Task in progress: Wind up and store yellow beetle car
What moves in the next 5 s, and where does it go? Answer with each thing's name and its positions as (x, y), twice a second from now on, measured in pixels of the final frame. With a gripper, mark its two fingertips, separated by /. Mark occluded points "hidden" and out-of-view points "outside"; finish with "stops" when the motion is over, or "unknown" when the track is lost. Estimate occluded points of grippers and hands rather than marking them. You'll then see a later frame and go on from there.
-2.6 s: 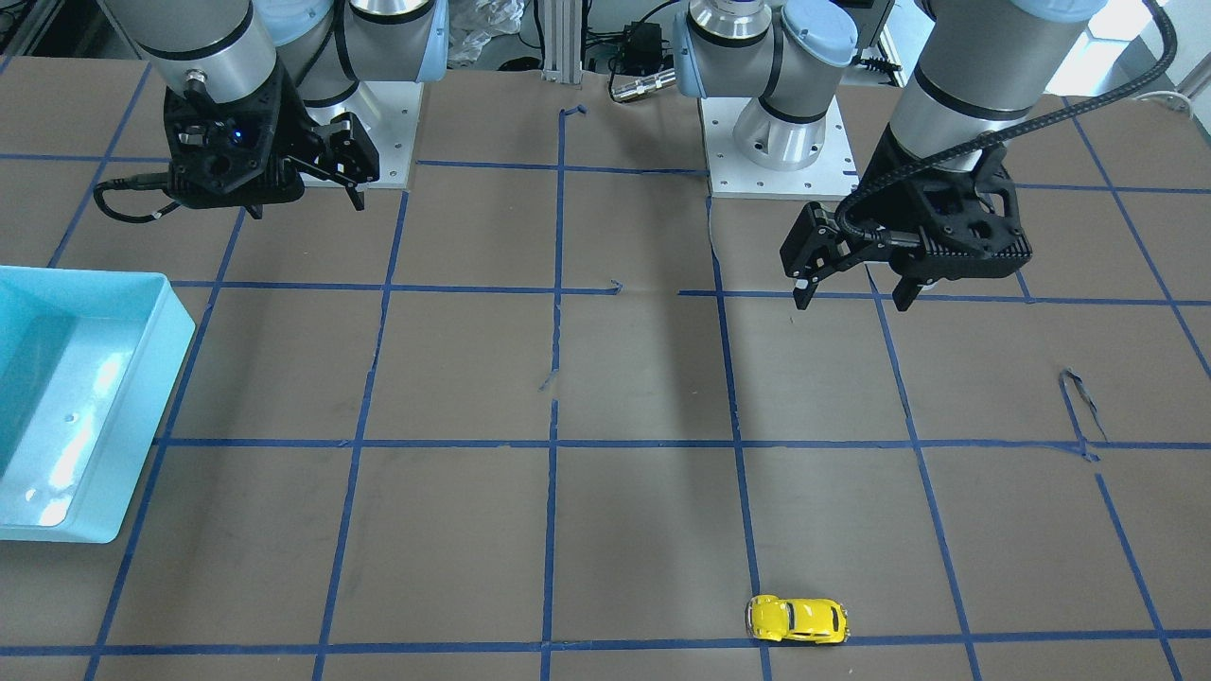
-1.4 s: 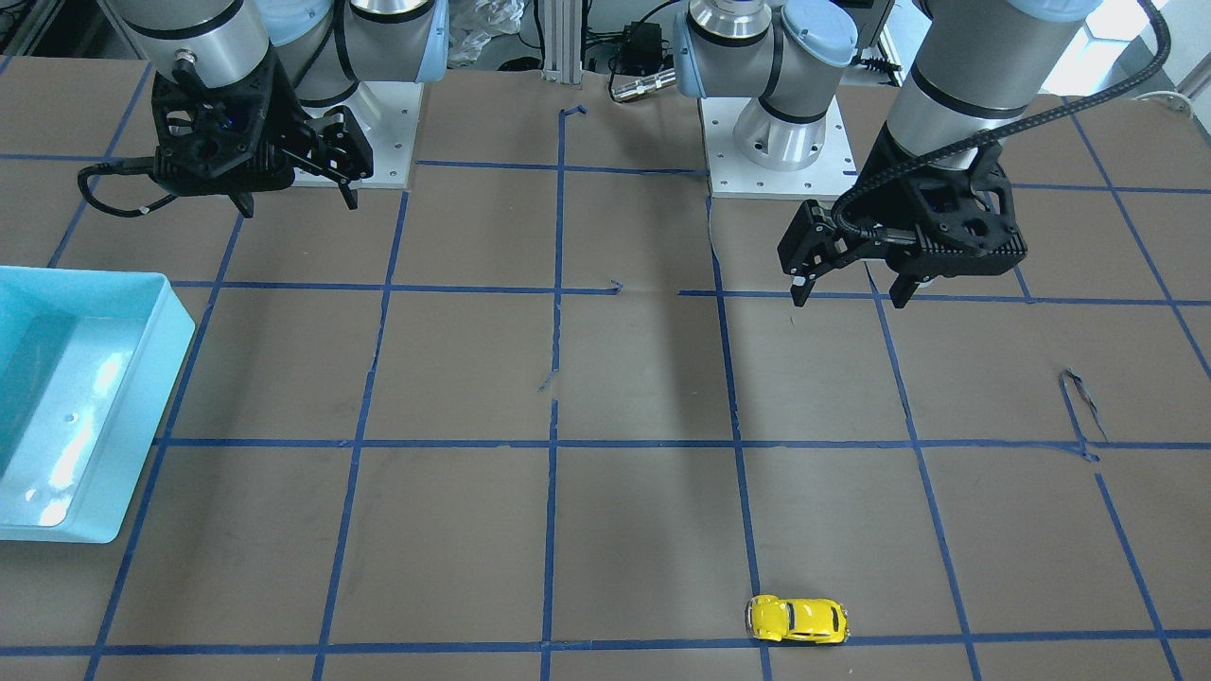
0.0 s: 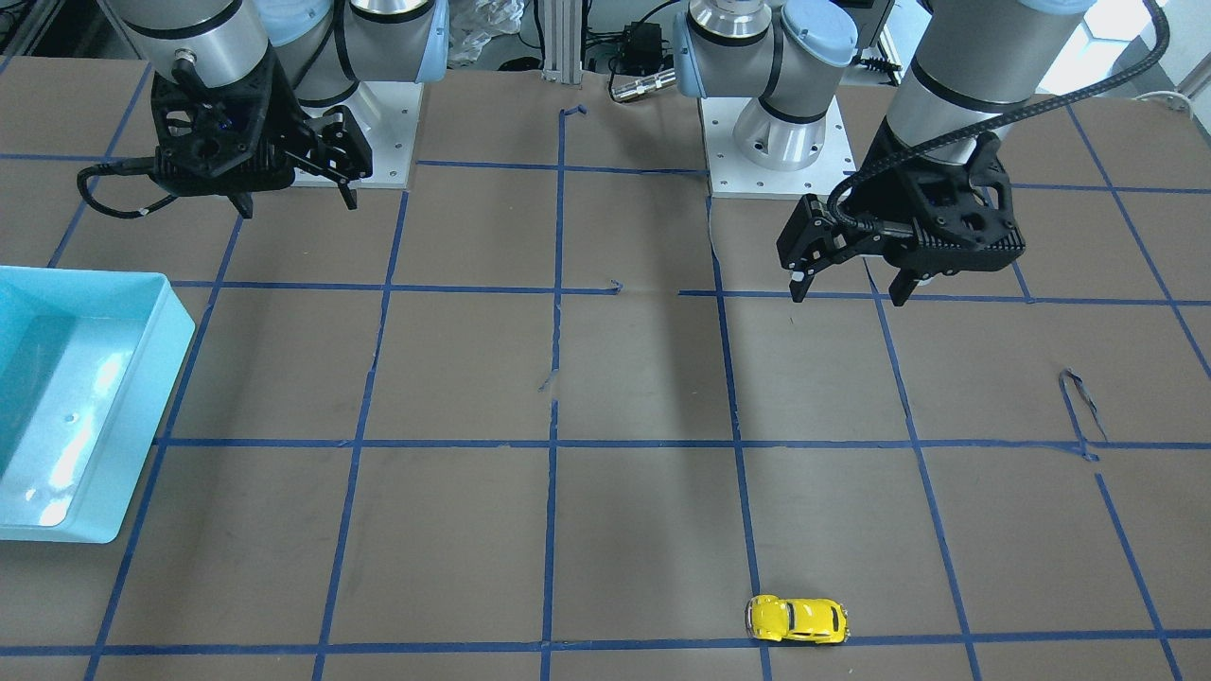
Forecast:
robot's left gripper: (886, 300)/(796, 296) (886, 299)/(796, 296) (869, 341)/(782, 323) (839, 488)/(777, 428) (821, 618)/(798, 537) (812, 650)/(801, 568) (809, 658)/(798, 577) (805, 653)/(796, 584) (801, 639)/(797, 603) stops

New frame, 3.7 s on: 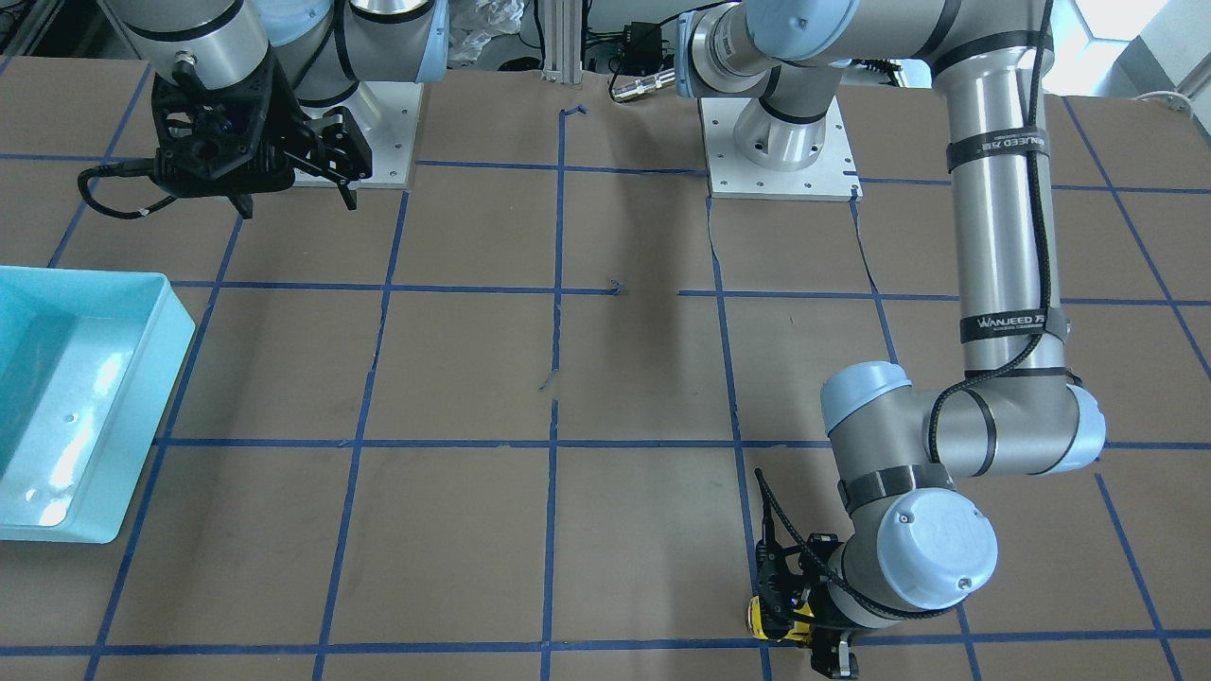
yellow beetle toy car: (797, 620) (797, 620) (797, 620) (800, 620) (825, 620) (851, 620) (880, 620) (910, 618) (873, 614) (835, 611) (700, 596)
robot's left gripper: (803, 642)/(797, 595) (801, 640)/(796, 604) (802, 639)/(798, 603) (804, 638)/(801, 602) (830, 640)/(825, 603) (855, 641)/(850, 604) (890, 640)/(884, 604) (923, 638)/(917, 603) (927, 638)/(921, 602) (943, 658)/(929, 581) (946, 659)/(932, 578)

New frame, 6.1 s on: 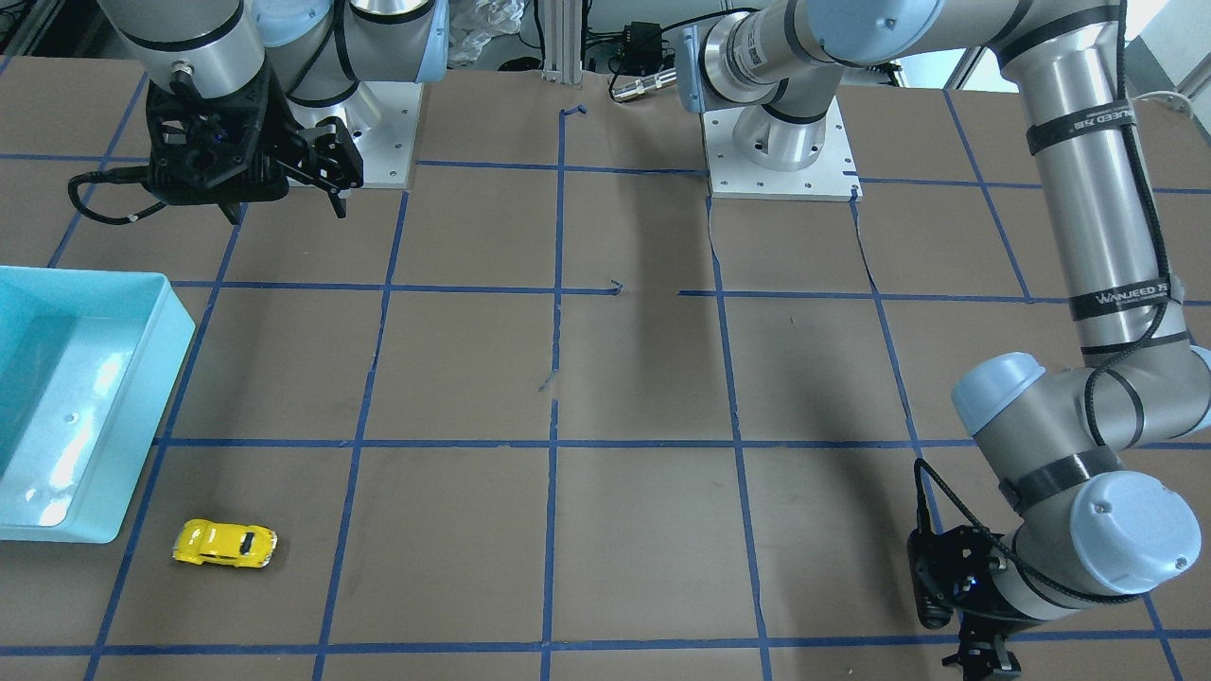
yellow beetle toy car: (225, 543) (203, 541) (181, 539) (163, 537) (163, 537) (163, 537) (163, 537) (163, 537) (163, 537) (157, 529) (148, 518)
robot's left gripper: (948, 660)/(933, 579) (953, 661)/(937, 579) (976, 635)/(925, 548) (948, 528)/(859, 461) (906, 388)/(809, 363) (886, 303)/(794, 294) stops
robot's right gripper: (338, 215)/(242, 222) (335, 218)/(240, 224) (302, 259)/(206, 282) (253, 322)/(166, 373) (173, 400)/(96, 467) (157, 457)/(91, 529) (173, 483)/(117, 554) (189, 489)/(137, 559) (194, 498)/(145, 566) (187, 515)/(160, 552) (182, 522)/(156, 557)

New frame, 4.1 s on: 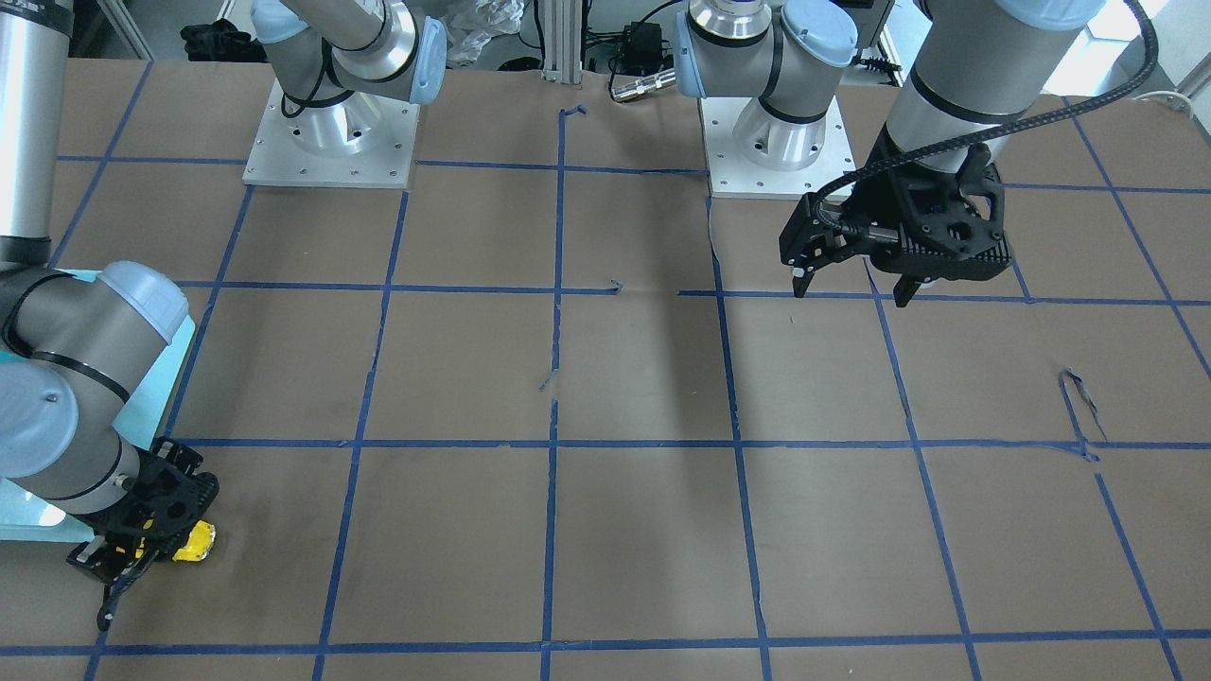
yellow beetle toy car: (163, 537) (154, 526) (146, 515) (130, 499) (74, 455) (18, 411) (32, 395) (54, 397) (74, 405) stops
robot's right gripper: (195, 500)/(148, 564) (184, 517)/(159, 551) (182, 523)/(154, 559) (141, 478)/(108, 514) (63, 408)/(32, 445) (6, 391)/outside (40, 381)/(20, 415) (67, 390)/(49, 423) (77, 389)/(59, 424) (58, 373)/(26, 427) (14, 317)/outside

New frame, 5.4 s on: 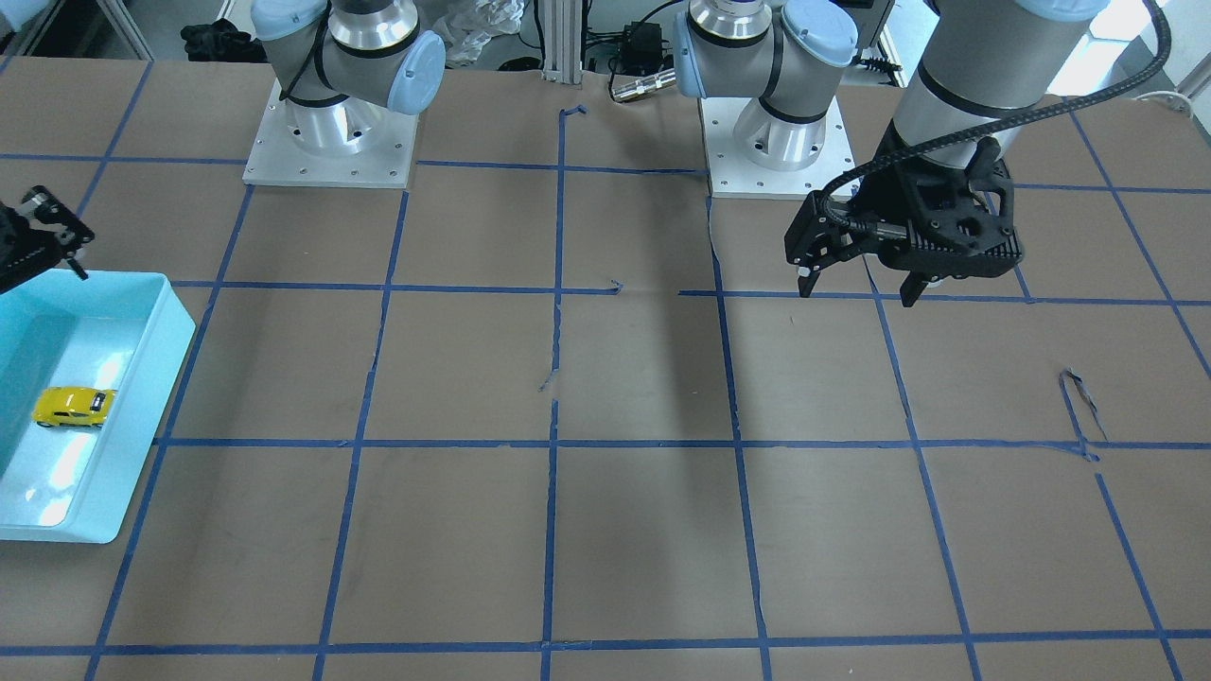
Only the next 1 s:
robot's right gripper: (123, 282)/(29, 327) (293, 270)/(200, 289) (342, 224)/(245, 231)

